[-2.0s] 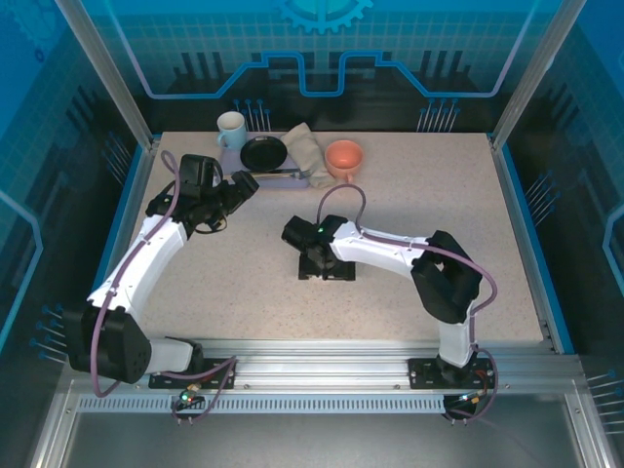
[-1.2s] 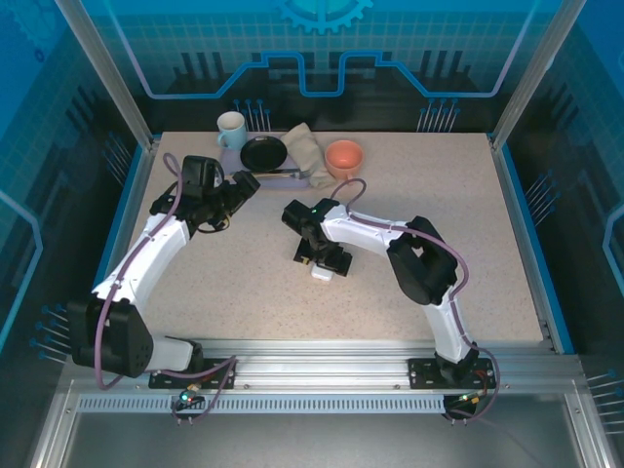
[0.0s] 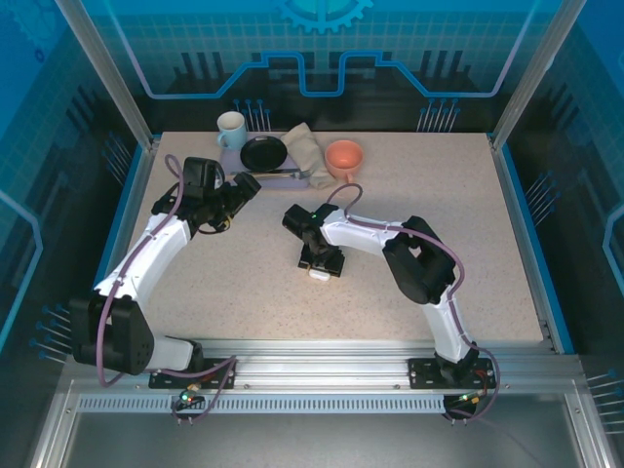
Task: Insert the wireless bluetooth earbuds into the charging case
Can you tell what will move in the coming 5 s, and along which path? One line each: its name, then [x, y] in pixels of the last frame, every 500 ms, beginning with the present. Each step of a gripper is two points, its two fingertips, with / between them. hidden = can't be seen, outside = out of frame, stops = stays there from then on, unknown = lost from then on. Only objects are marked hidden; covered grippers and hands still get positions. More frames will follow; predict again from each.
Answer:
white charging case: [320, 273] [325, 267] [328, 256] [325, 243] [320, 240] [319, 238] [317, 231] [316, 224] [314, 227] stops
robot's left gripper: [232, 214]/[255, 189] [234, 217]/[256, 193] [261, 251]/[282, 232] [295, 251]/[311, 242] [308, 250]/[319, 244] [315, 242]/[321, 238] [318, 241]/[320, 239] [316, 231]/[318, 230] [310, 233]/[312, 232] stops
robot's right gripper: [312, 268]/[332, 274] [314, 267]/[332, 273] [323, 245]/[339, 255] [320, 234]/[335, 246] [315, 230]/[329, 244] [314, 230]/[328, 243] [313, 227]/[330, 244] [335, 197]/[355, 216] [323, 216]/[341, 218] [318, 224]/[332, 223] [332, 232]/[345, 234]

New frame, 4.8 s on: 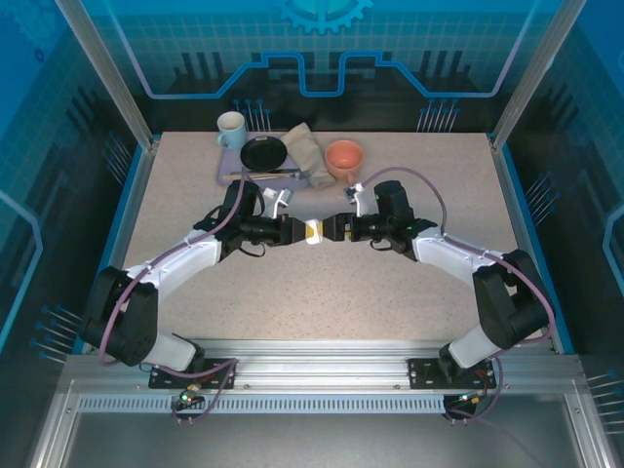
white charging case: [313, 231] [311, 223] [312, 216] [311, 215] [310, 215] [311, 215] [311, 220] [311, 226] [311, 233] [312, 232] [314, 228]
robot's left gripper: [308, 234]/[310, 233] [305, 226]/[308, 225] [306, 219]/[309, 219] [307, 219]/[309, 218] [306, 217]/[309, 217] [299, 217]/[312, 214] [301, 201]/[310, 201] [303, 227]/[309, 225] [305, 235]/[310, 234] [308, 239]/[312, 237] [311, 235]/[314, 234]
robot's right gripper: [320, 228]/[333, 227] [334, 231]/[345, 233] [329, 220]/[335, 221] [320, 222]/[324, 222] [317, 218]/[319, 219] [321, 218]/[321, 218] [324, 210]/[324, 210] [319, 224]/[319, 224] [319, 230]/[319, 230] [320, 230]/[320, 230] [320, 225]/[328, 218]

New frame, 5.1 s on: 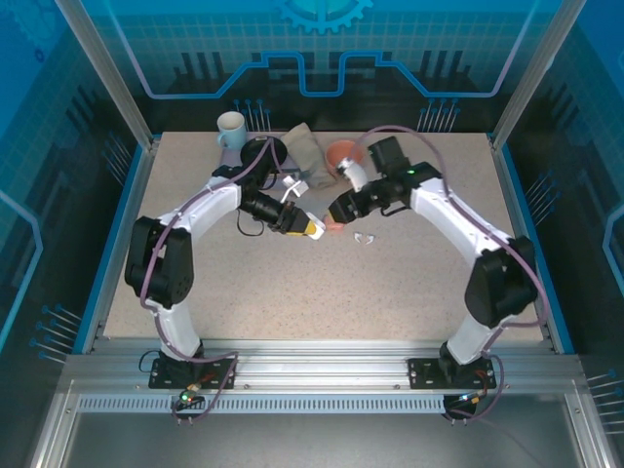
white charging case: [314, 227] [303, 193] [286, 183] [288, 191] [289, 196] stops
robot's left gripper: [311, 233]/[314, 233] [303, 202]/[308, 204] [287, 190]/[293, 192] [289, 197]/[294, 201] [291, 201]/[296, 206] stops
robot's right gripper: [330, 215]/[341, 207] [358, 224]/[377, 228] [343, 233]/[363, 236] [343, 228]/[362, 231] [345, 232]/[364, 234] [346, 231]/[364, 232] [345, 232]/[362, 232] [348, 234]/[362, 235] stops

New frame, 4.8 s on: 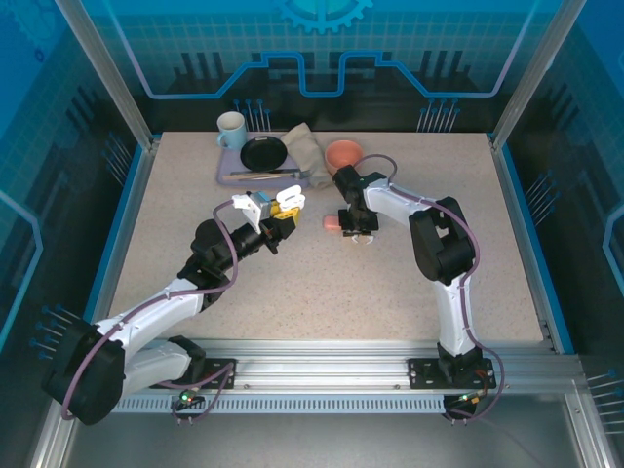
white charging case: [291, 199] [291, 200] [292, 194] [294, 186] [300, 177] [310, 168] [311, 155] stops
robot's left gripper: [292, 204]/[297, 209] [292, 205]/[298, 210] [293, 203]/[298, 208] [293, 196]/[299, 201] [302, 180]/[307, 185] [311, 174]/[317, 179] [313, 161]/[319, 166] stops
robot's right gripper: [351, 235]/[358, 235] [351, 235]/[358, 235] [351, 230]/[358, 231] [356, 190]/[363, 192] [355, 152]/[362, 154] [329, 149]/[335, 150] [320, 150]/[326, 151] [317, 151]/[323, 153] stops

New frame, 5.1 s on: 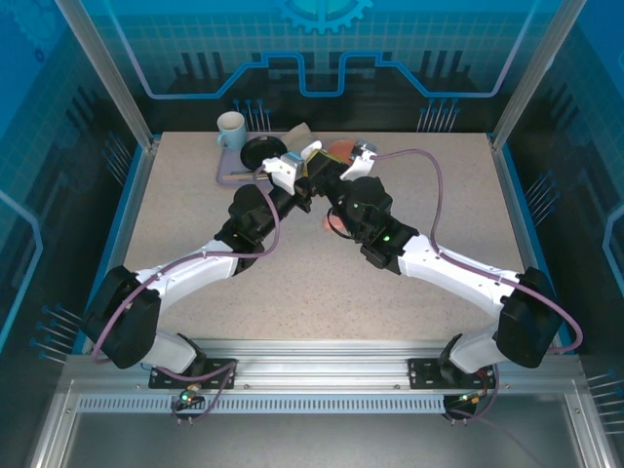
white charging case: [313, 154] [313, 154] [308, 159] [300, 168] [296, 173] stops
white earbud: hidden hidden [305, 165] [297, 174] [293, 178] stops
robot's left gripper: [314, 161]/[321, 165] [314, 162]/[321, 166] [308, 165]/[315, 169] [301, 173]/[307, 178] [296, 177]/[302, 182] stops
robot's right gripper: [315, 152]/[319, 154] [312, 150]/[324, 154] [387, 141]/[409, 155] [364, 213]/[398, 224] [362, 229]/[384, 239] [362, 234]/[381, 241] [365, 235]/[381, 242] [369, 237]/[383, 243] [371, 238]/[381, 242] [372, 238]/[379, 241] [371, 234]/[378, 236]

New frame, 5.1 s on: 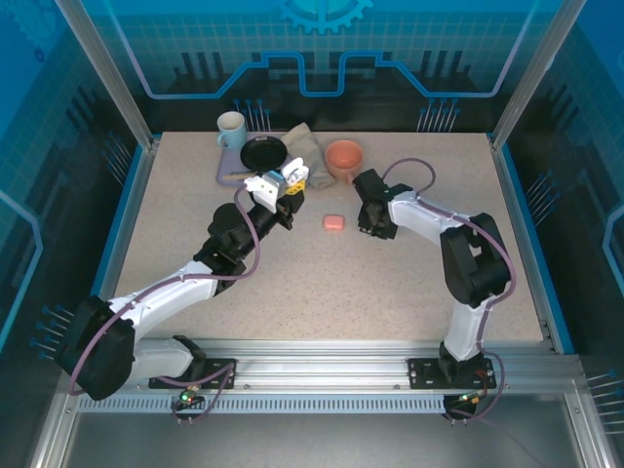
white charging case: [295, 172] [296, 171] [308, 169] [314, 166] [320, 163] [324, 158] stops
white earbud: [293, 177] [293, 176] [304, 174] [311, 171] [316, 168] [320, 163] stops
robot's left gripper: [295, 177]/[302, 181] [296, 176]/[303, 181] [307, 176]/[313, 181] [321, 169]/[326, 175] [325, 167]/[330, 172] stops
robot's right gripper: [370, 229]/[378, 231] [366, 197]/[374, 198] [372, 155]/[380, 155] [355, 133]/[363, 131] [341, 141]/[348, 136] [337, 145]/[343, 141] [336, 146]/[341, 142] [338, 150]/[343, 146] [340, 150]/[344, 147] [339, 153]/[344, 150] [335, 158]/[345, 152]

